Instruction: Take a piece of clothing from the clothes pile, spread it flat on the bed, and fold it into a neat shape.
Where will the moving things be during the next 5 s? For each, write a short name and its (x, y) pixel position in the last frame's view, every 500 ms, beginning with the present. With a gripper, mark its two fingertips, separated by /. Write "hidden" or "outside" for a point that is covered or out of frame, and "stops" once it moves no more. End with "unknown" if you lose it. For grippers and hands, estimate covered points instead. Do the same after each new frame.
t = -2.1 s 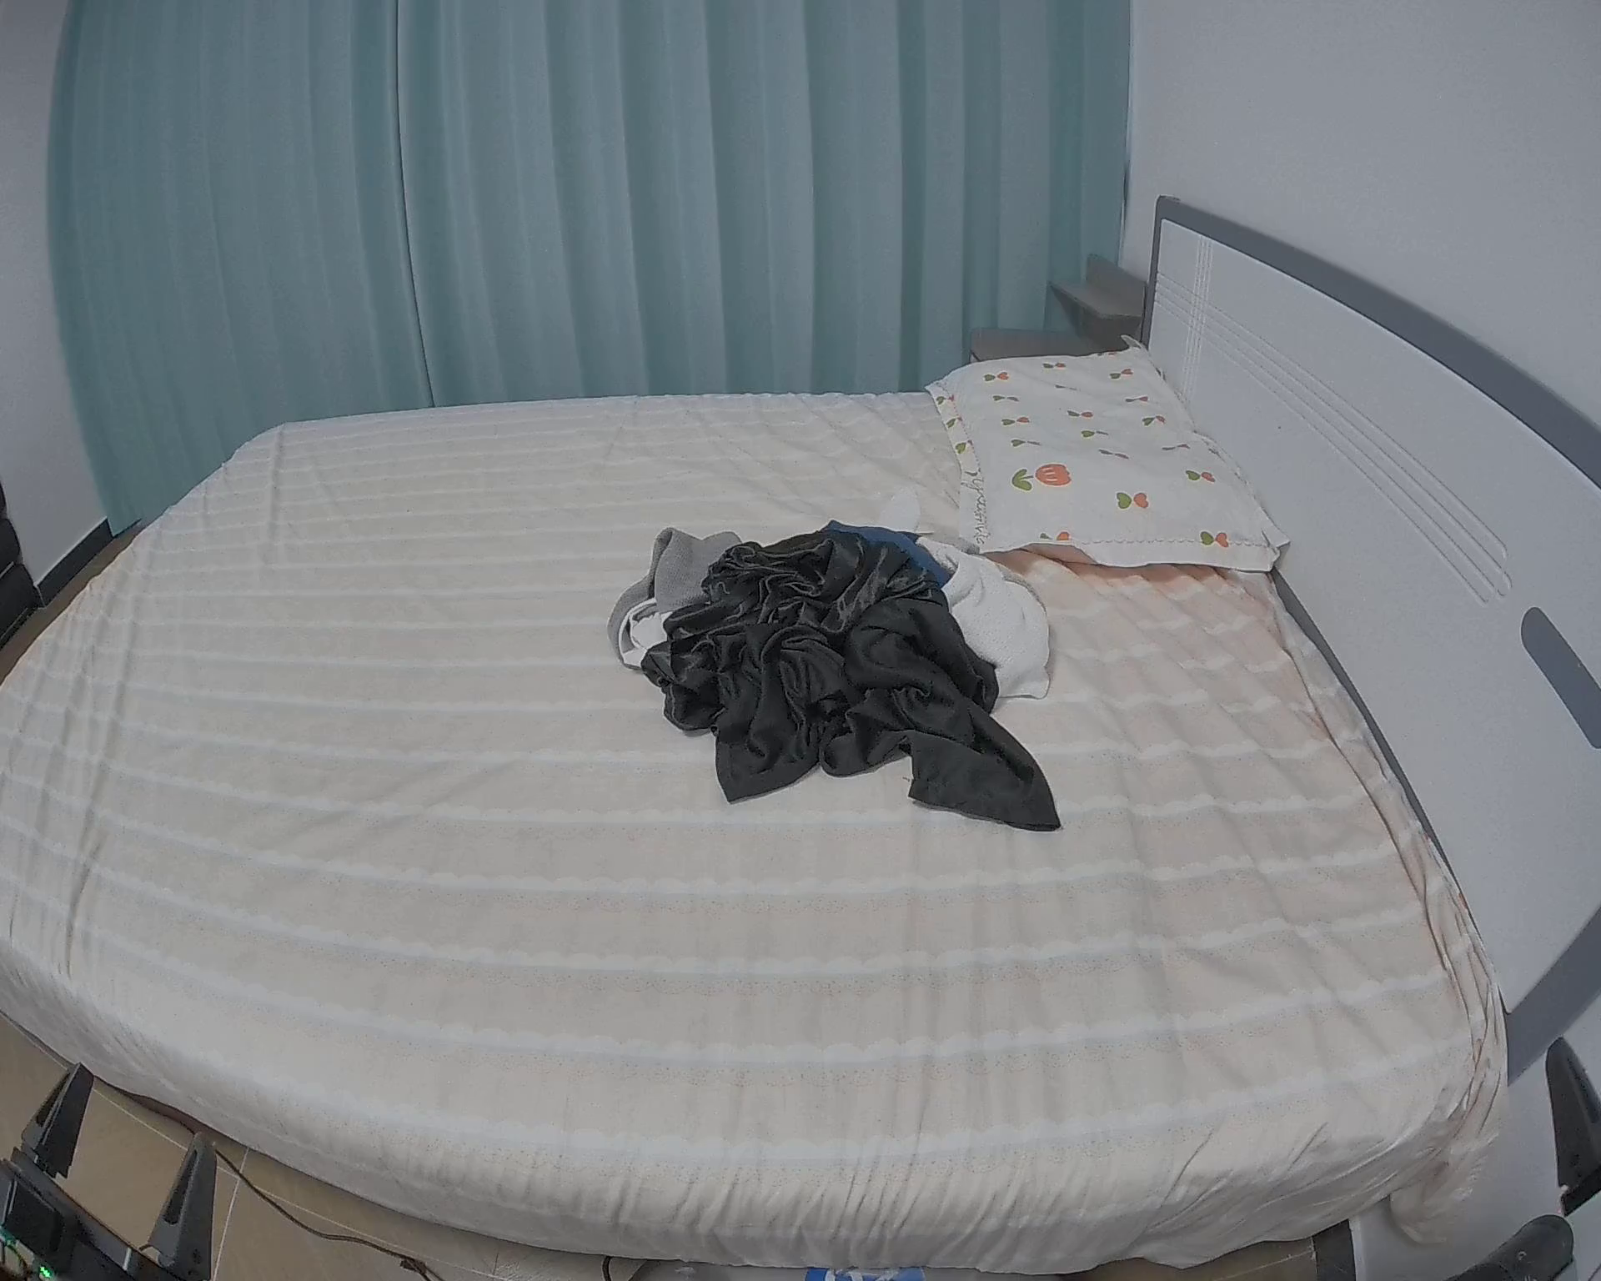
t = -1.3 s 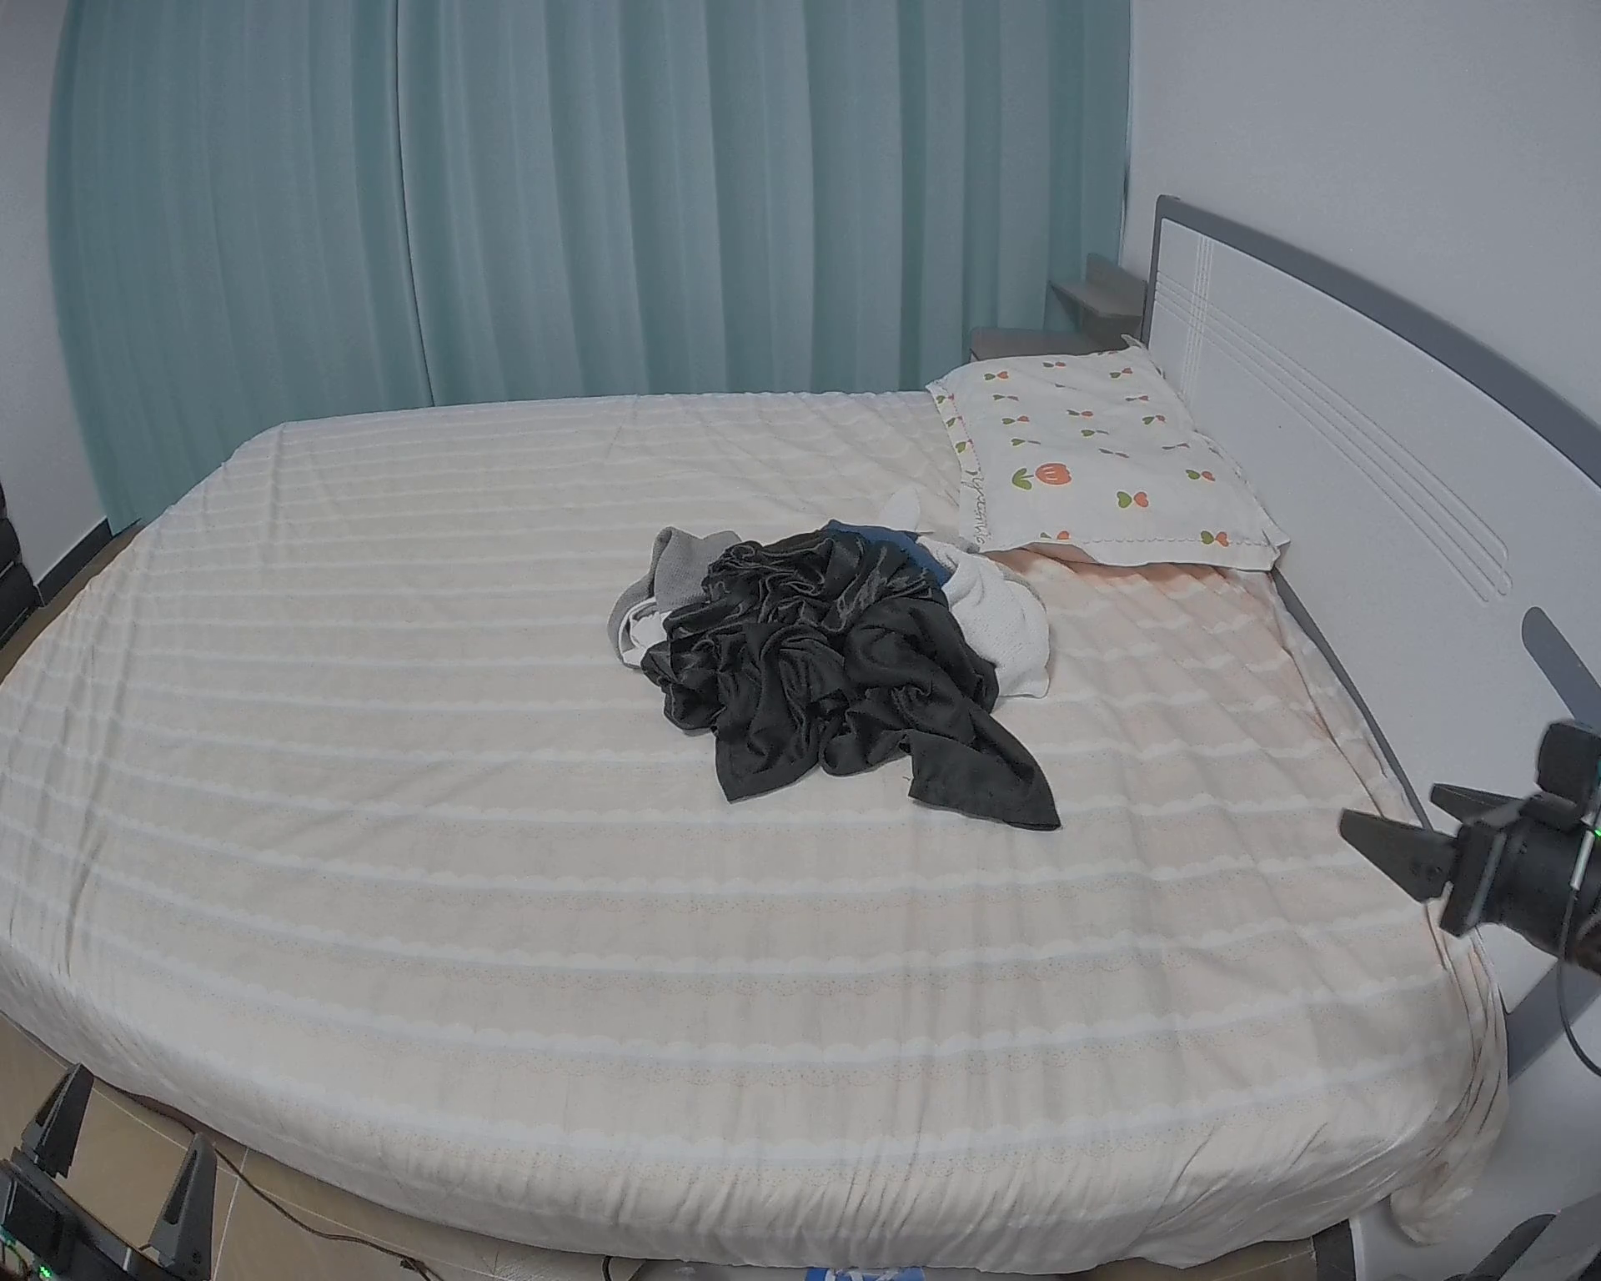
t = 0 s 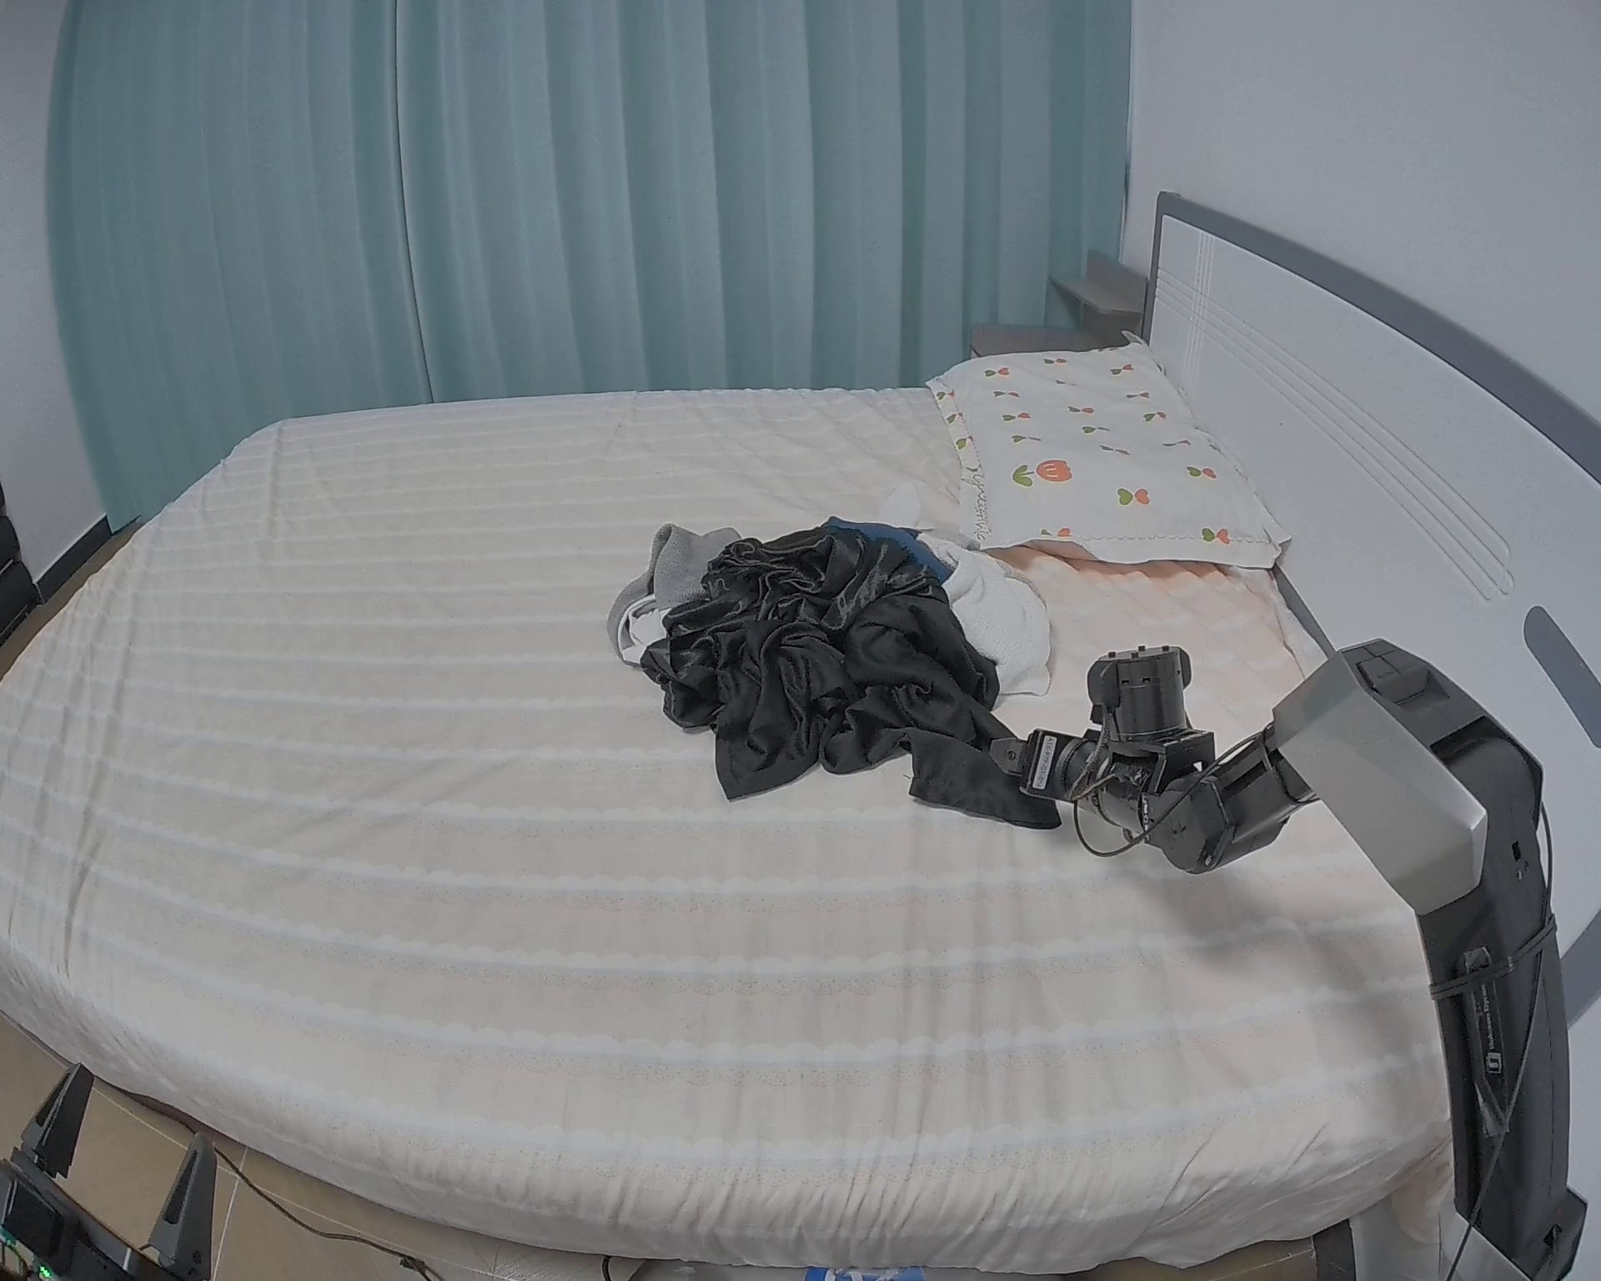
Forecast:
black T-shirt: (873, 713) (873, 713) (871, 714) (890, 733) (945, 775) (984, 807) (998, 822) (1013, 820) (1063, 815) (1102, 815) (1091, 785)
robot's left gripper: (86, 1069)/(202, 1138) (86, 1069)/(202, 1138) (86, 1070)/(202, 1138) (86, 1070)/(202, 1138) (87, 1068)/(205, 1141) (87, 1064)/(211, 1147) (70, 968)/(176, 1054) (281, 869)/(395, 930) (616, 869)/(753, 899) (781, 890)/(908, 924) (766, 869)/(884, 886)
robot's right gripper: (999, 740)/(1089, 760) (963, 742)/(1051, 763) (975, 749)/(999, 757) (986, 762)/(991, 765) (1063, 740)/(1067, 744) (1124, 630)/(1125, 635) (1101, 635)/(1103, 640) (1113, 629)/(1115, 634) (1237, 609)/(1237, 614) (1264, 592)/(1263, 597) (1230, 458)/(1228, 465)

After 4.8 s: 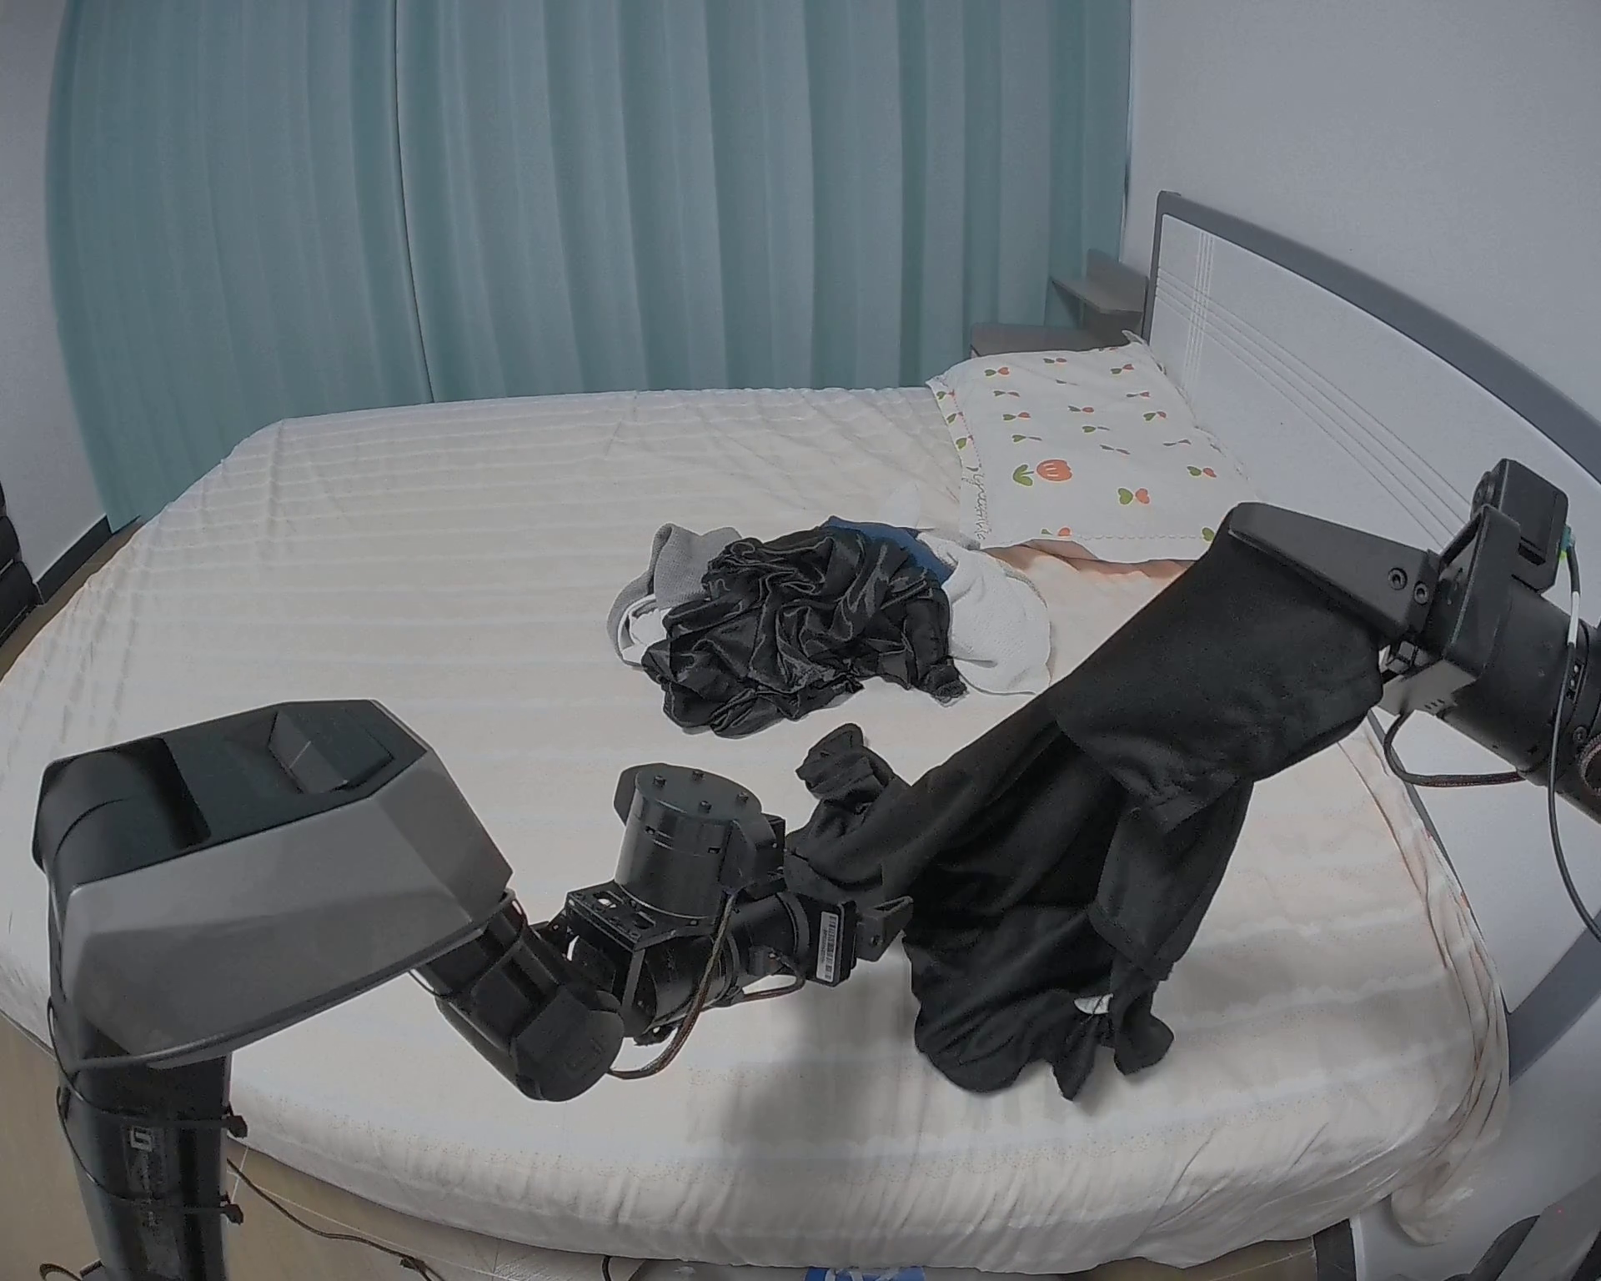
black T-shirt: (1103, 796) (1073, 768) (1062, 770) (1015, 795) (947, 802) (924, 845) (915, 868) (918, 853) (934, 844) stops
robot's left gripper: (772, 868)/(894, 893) (781, 899)/(893, 908) (798, 848)/(879, 844) (786, 768)/(793, 765) (669, 651)/(676, 644) (648, 740)/(653, 733) (627, 798)/(631, 790) (614, 784)/(617, 776) (605, 777)/(609, 768) stops
robot's right gripper: (1244, 496)/(1243, 502) (1192, 421)/(1192, 428) (1165, 416)/(1165, 423) (1103, 492)/(1105, 498) (1101, 378)/(1105, 384) (1063, 611)/(1067, 617) (1062, 655)/(1067, 660) (1059, 644)/(1063, 650) (1063, 624)/(1067, 630) stops

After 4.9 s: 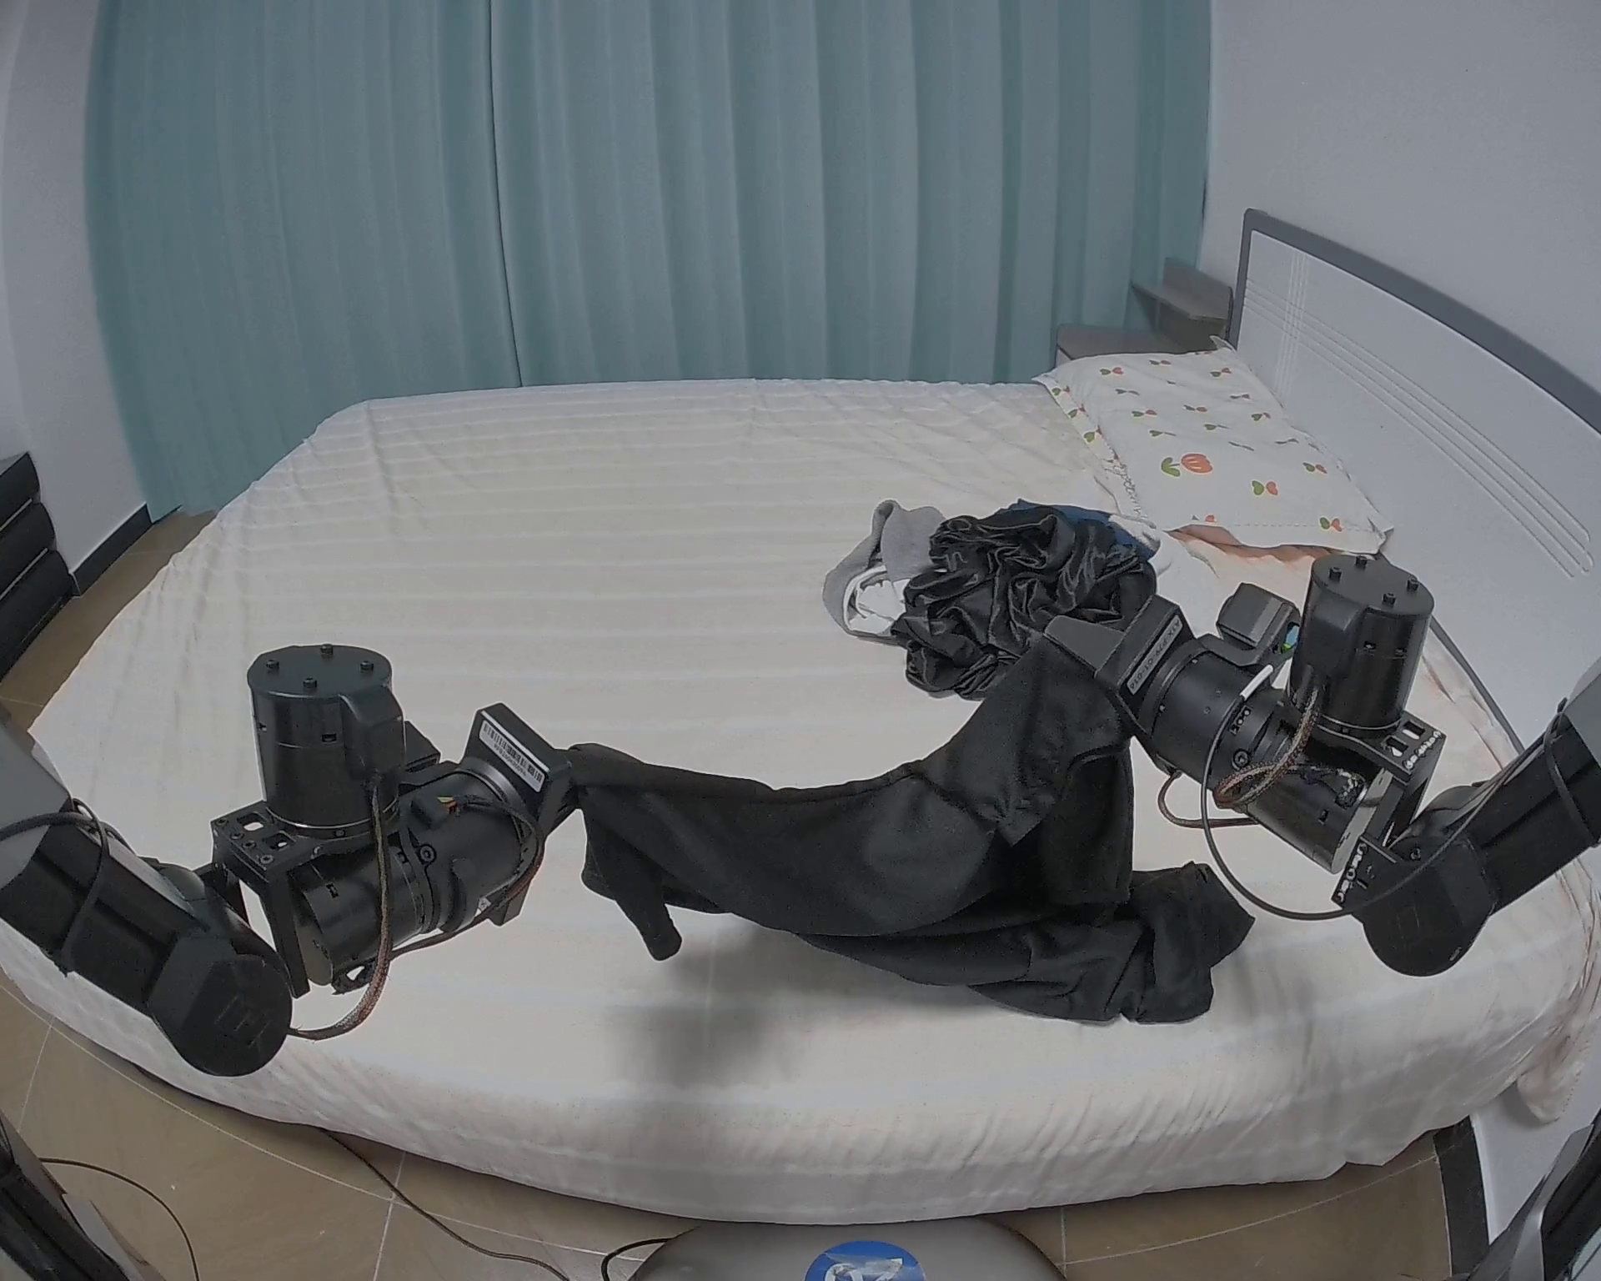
black T-shirt: (946, 848) (946, 848) (941, 851) (934, 865) (941, 853) (966, 802) (991, 751) (975, 735) (951, 785) (938, 853) (927, 877)
robot's left gripper: (600, 768)/(604, 760) (596, 761)/(600, 753) (592, 752)/(596, 744) (588, 749)/(592, 741) (609, 812)/(613, 804) (581, 761)/(585, 752) (529, 545)/(534, 533) (590, 573)/(595, 564) (635, 614)/(639, 606) (653, 663)/(657, 655) (656, 688)/(659, 681)
robot's right gripper: (1059, 618)/(1063, 623) (1057, 605)/(1061, 610) (1060, 596)/(1064, 602) (1063, 597)/(1066, 603) (1108, 675)/(1111, 680) (1309, 563)/(1310, 571) (1407, 205)/(1408, 216) (1205, 243)/(1209, 250) (1118, 341)/(1122, 346) (1080, 430)/(1084, 434) (1076, 485)/(1080, 489)

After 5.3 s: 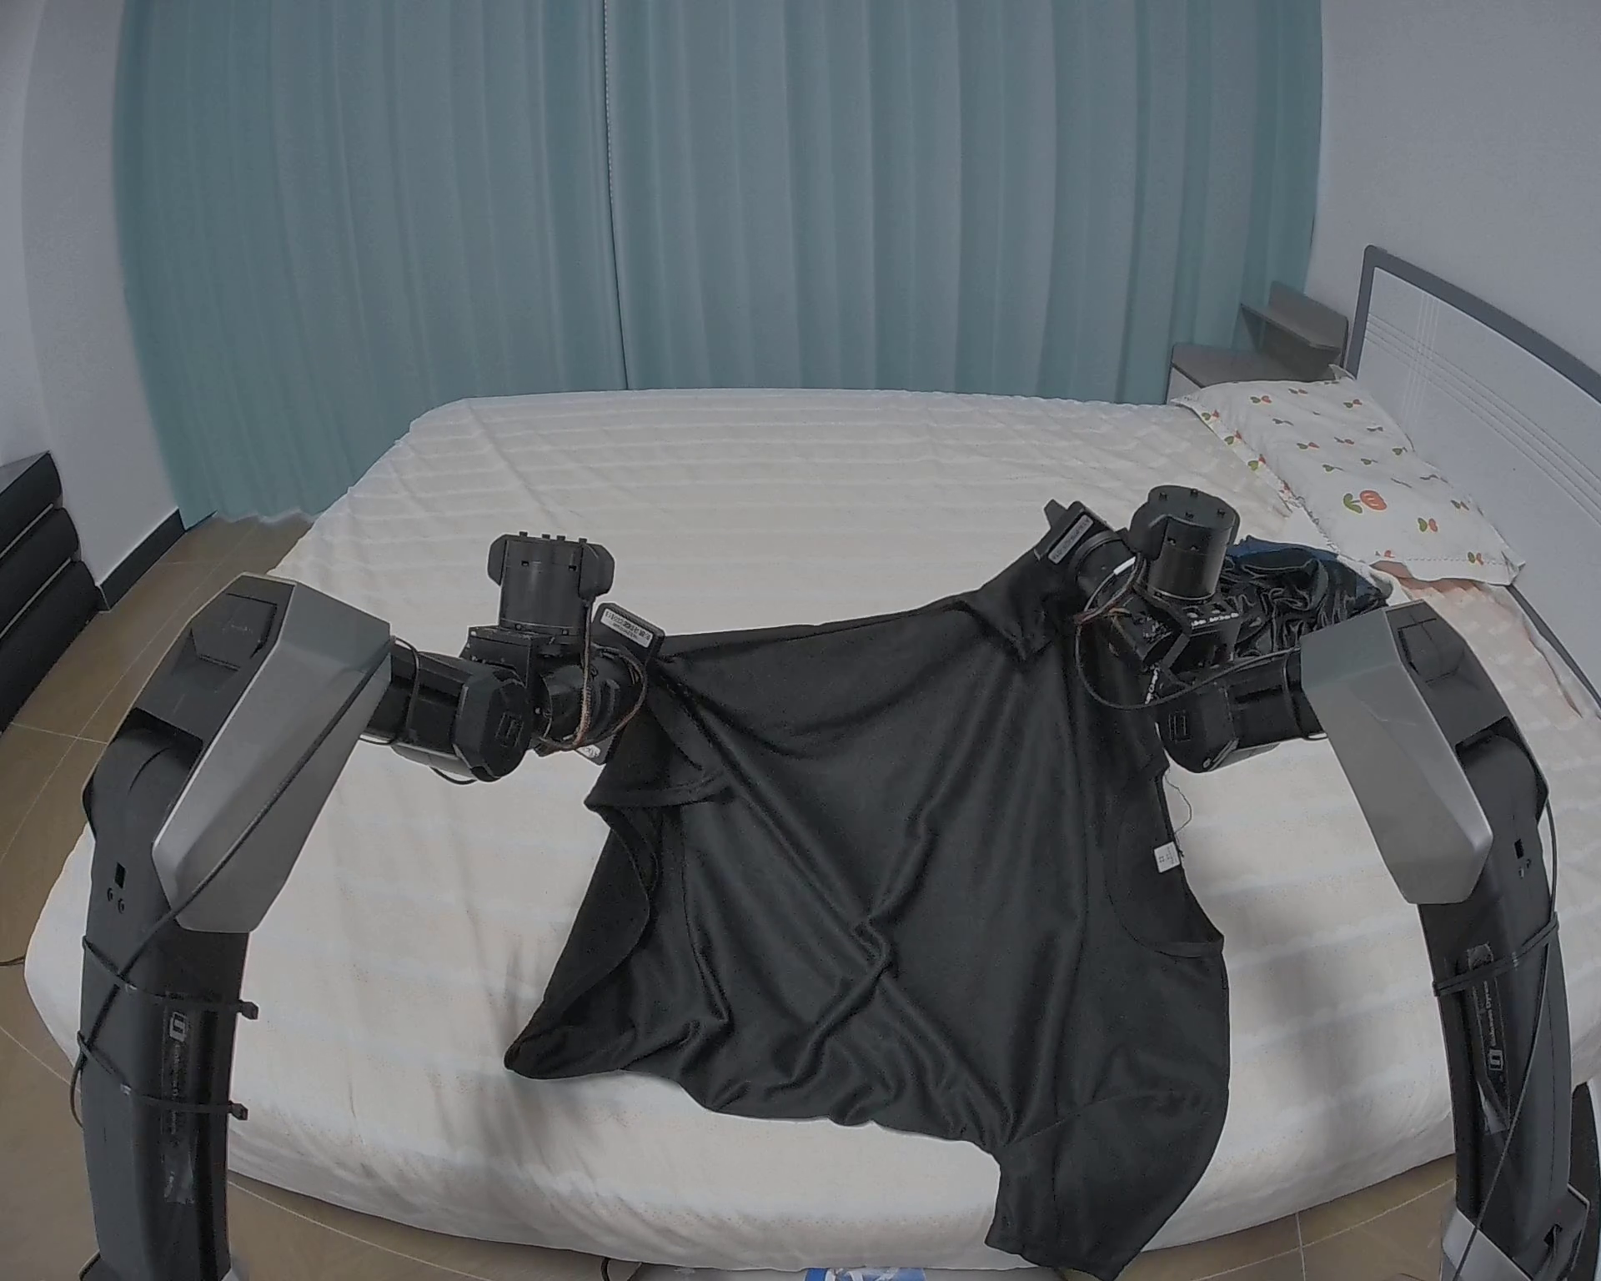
black T-shirt: (921, 891) (901, 926) stops
robot's left gripper: (643, 691)/(658, 657) (586, 732)/(640, 644) (550, 693)/(626, 625) (568, 720)/(648, 657) (529, 671)/(596, 594) (527, 757)/(589, 676) (527, 851)/(583, 754) (536, 936)/(591, 838) (529, 986)/(584, 890) (530, 1007)/(589, 916) (512, 1041)/(587, 967)
robot's right gripper: (1050, 505)/(1089, 534) (1073, 619)/(1149, 659) (1116, 685)/(1188, 729) (1123, 747)/(1191, 797) (1119, 776)/(1187, 825) (1118, 753)/(1183, 803) (1125, 766)/(1164, 796) (1167, 744)/(1171, 747) (1165, 708)/(1221, 757) (1188, 857)/(1247, 909) (1193, 934)/(1249, 982)

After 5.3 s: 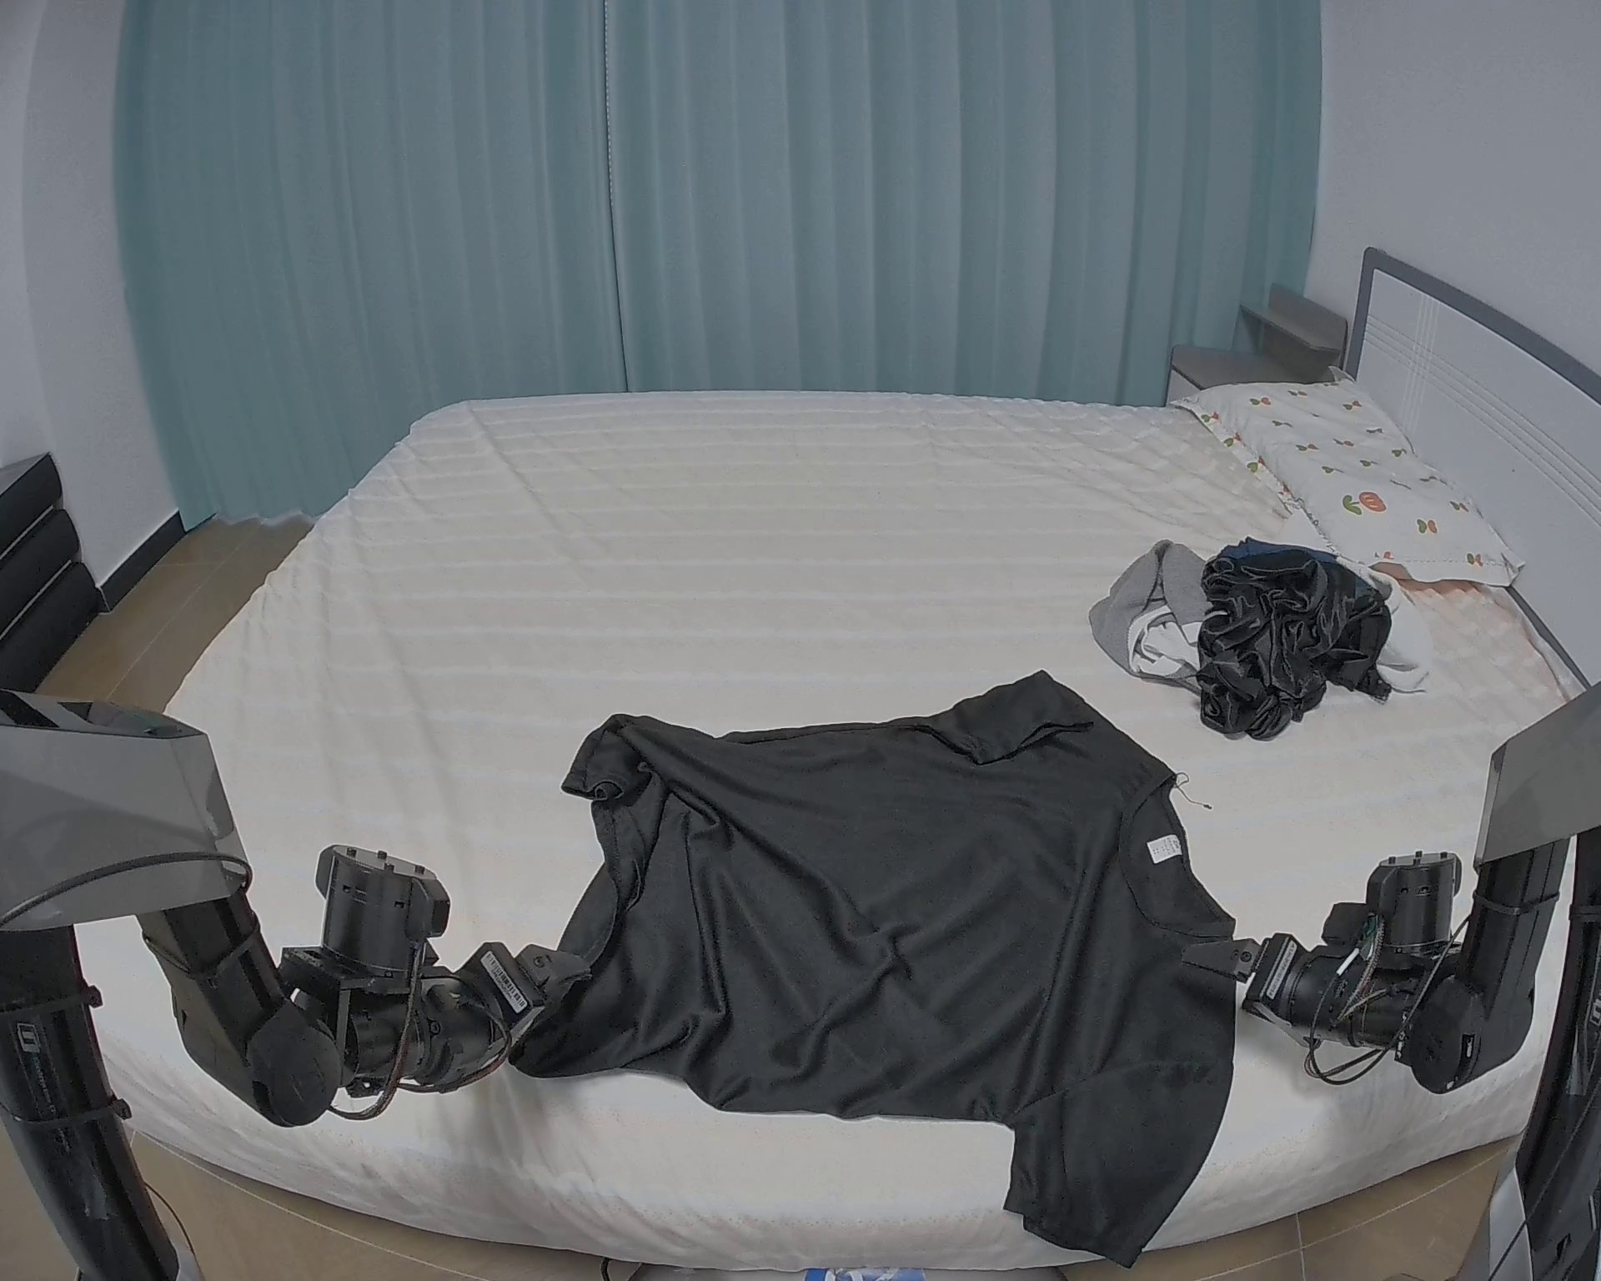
black T-shirt: (906, 923) (906, 923) (908, 923) (904, 933) (901, 943) (896, 949) (892, 955) (889, 956) (886, 956) (860, 957) (843, 969)
robot's left gripper: (508, 1040)/(585, 967) (545, 1023)/(564, 1007) (544, 1040)/(549, 1037) (512, 1099)/(517, 1097) (490, 1134)/(496, 1133) (485, 1149)/(501, 1146) (455, 1094)/(555, 1041) (491, 1001)/(560, 910) (512, 977)/(574, 880) (518, 984)/(581, 887) (506, 965)/(565, 869)
robot's right gripper: (1190, 949)/(1246, 995) (1169, 971)/(1229, 1013) (1235, 1004)/(1238, 1006) (1291, 981)/(1294, 982) (1306, 1003)/(1309, 1004) (1298, 1028)/(1307, 1029) (1266, 978)/(1323, 1009) (1254, 910)/(1300, 963) (1249, 915)/(1295, 969) (1242, 922)/(1290, 974) (1241, 926)/(1288, 978)

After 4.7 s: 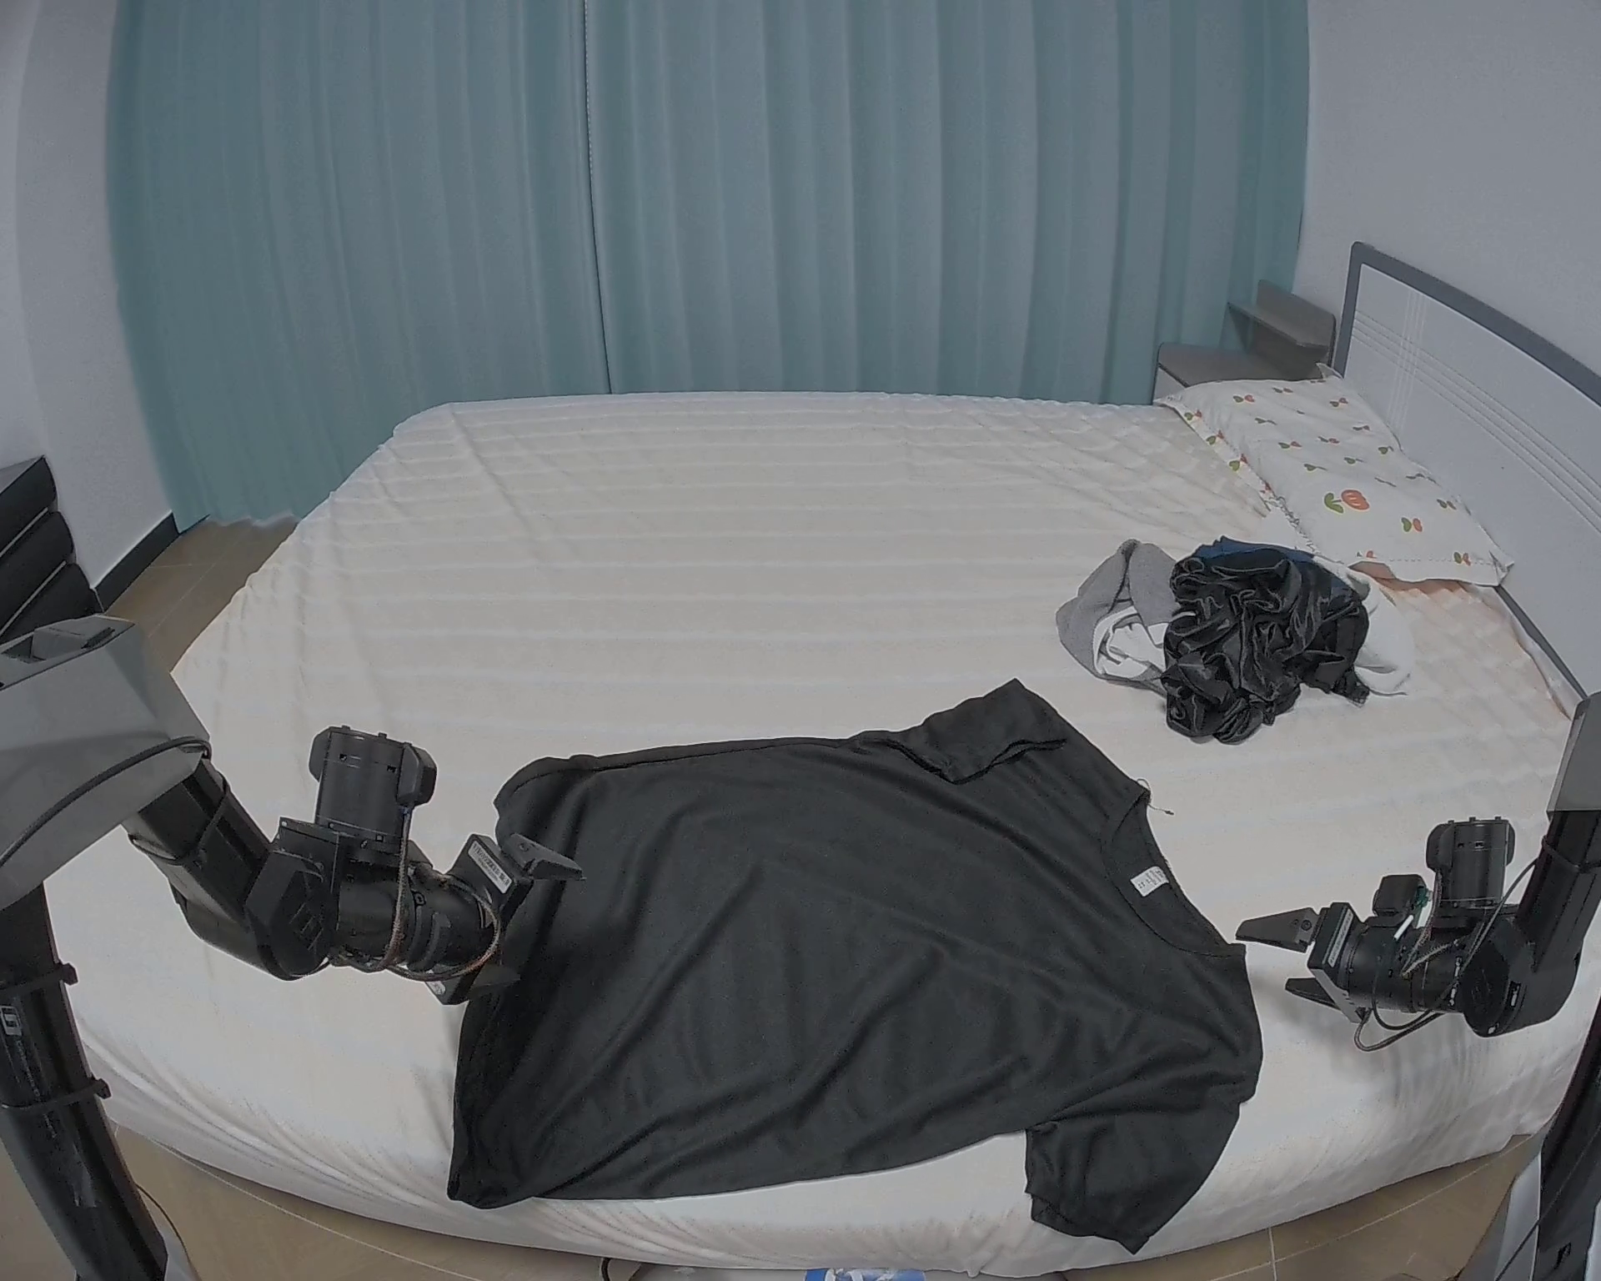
black T-shirt: (843, 958) (843, 976) (843, 976) (843, 973) (843, 973) (828, 966) (825, 953) (827, 954) (828, 956) (829, 934) (831, 913)
robot's left gripper: (512, 967)/(572, 870) (488, 938)/(547, 843) (473, 857)/(530, 766) (487, 831)/(545, 754) (495, 792)/(508, 774) (469, 715)/(472, 711) (455, 694)/(457, 690) (435, 733)/(473, 677) (413, 827)/(460, 751) (413, 959)/(464, 877) (421, 1049)/(492, 985)

